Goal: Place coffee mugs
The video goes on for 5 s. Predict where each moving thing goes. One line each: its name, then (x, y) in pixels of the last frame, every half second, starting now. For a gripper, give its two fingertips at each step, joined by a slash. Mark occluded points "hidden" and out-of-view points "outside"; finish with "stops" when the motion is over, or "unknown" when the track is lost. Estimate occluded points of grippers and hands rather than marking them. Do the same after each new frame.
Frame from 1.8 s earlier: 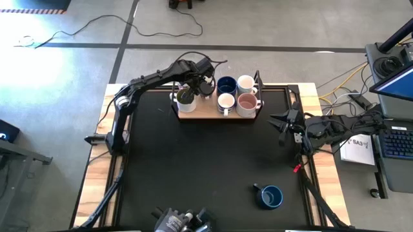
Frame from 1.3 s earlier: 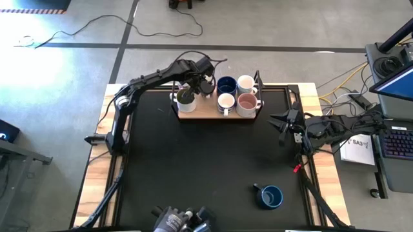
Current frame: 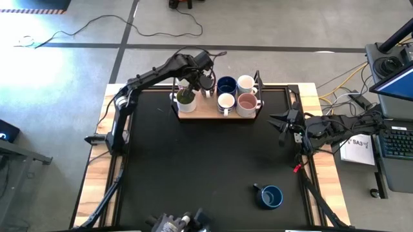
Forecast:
left gripper: (208, 84)/(198, 77) (208, 92)/(200, 80) (209, 98)/(202, 84) (210, 98)/(204, 85) (212, 97)/(206, 86) (210, 96)/(205, 87) (207, 96)/(203, 87) (205, 96)/(201, 87) (204, 95)/(200, 86) (205, 105)/(202, 95) (208, 134)/(208, 122)

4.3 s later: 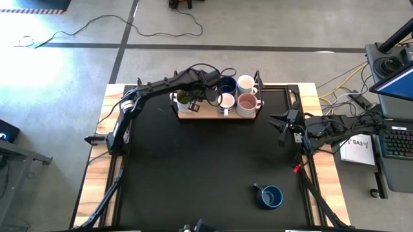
left gripper: (204, 94)/(200, 84) (207, 123)/(206, 111) (209, 151)/(211, 138) (206, 164)/(211, 151) (192, 181)/(198, 169) (183, 174)/(188, 162) (186, 179)/(192, 167) (189, 185)/(195, 173) (188, 193)/(196, 181) (185, 195)/(193, 183) (184, 196)/(192, 184)
right gripper: (267, 121)/(270, 115) (267, 121)/(270, 115) (267, 121)/(270, 115) (267, 121)/(270, 115) (267, 121)/(270, 115) (263, 123)/(265, 118) (263, 146)/(262, 139) (264, 170)/(258, 160) (264, 188)/(256, 177) (262, 190)/(254, 181) (261, 190)/(255, 183)

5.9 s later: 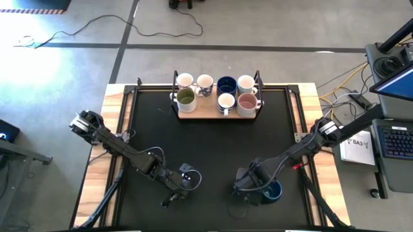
dark teal mug: (270, 191) hidden hidden hidden hidden (223, 155) stops
left gripper: (183, 197)/(192, 185) (182, 192)/(189, 180) (180, 187)/(186, 174) (180, 186)/(186, 173) (180, 186)/(185, 173) (180, 186)/(185, 173) (180, 186)/(185, 173) (180, 185)/(185, 172) (186, 172)/(191, 160) (192, 159)/(196, 147) (198, 149)/(201, 138)
right gripper: (260, 186)/(257, 183) (244, 168)/(242, 165) (228, 151)/(227, 147) (222, 145)/(221, 141) (219, 145)/(218, 141) (220, 149)/(218, 143) (227, 148)/(225, 139) (234, 148)/(231, 135) (239, 150)/(236, 137) (244, 152)/(240, 140) (248, 154)/(244, 141)

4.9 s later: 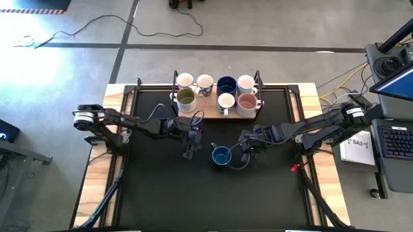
dark teal mug: (221, 157) (222, 156) (222, 156) (219, 155) (213, 153) (207, 151) (206, 144) (207, 135) (201, 129) (197, 129) (197, 130)
left gripper: (197, 149)/(200, 137) (203, 149)/(206, 141) (209, 148)/(211, 144) (206, 148)/(208, 145) (201, 148)/(203, 145) (196, 148)/(198, 144) (196, 144)/(196, 140) (197, 138)/(196, 134) (190, 133)/(188, 130) (186, 133)/(184, 130) (188, 135)/(184, 131)
right gripper: (248, 154)/(244, 142) (248, 152)/(244, 140) (248, 150)/(245, 138) (248, 147)/(244, 135) (250, 144)/(246, 133) (252, 141)/(250, 130) stops

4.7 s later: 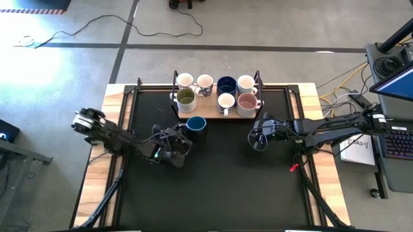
dark teal mug: (196, 129) (197, 131) (197, 135) (198, 138) (199, 139) (197, 140) stops
left gripper: (185, 133)/(183, 130) (189, 136)/(185, 133) (194, 144)/(183, 130) (196, 153)/(182, 131) (193, 159)/(183, 136) (190, 159)/(184, 143) (189, 158)/(185, 146) (187, 162)/(186, 147) (187, 154)/(187, 141) (189, 151)/(189, 139) (190, 148)/(190, 137)

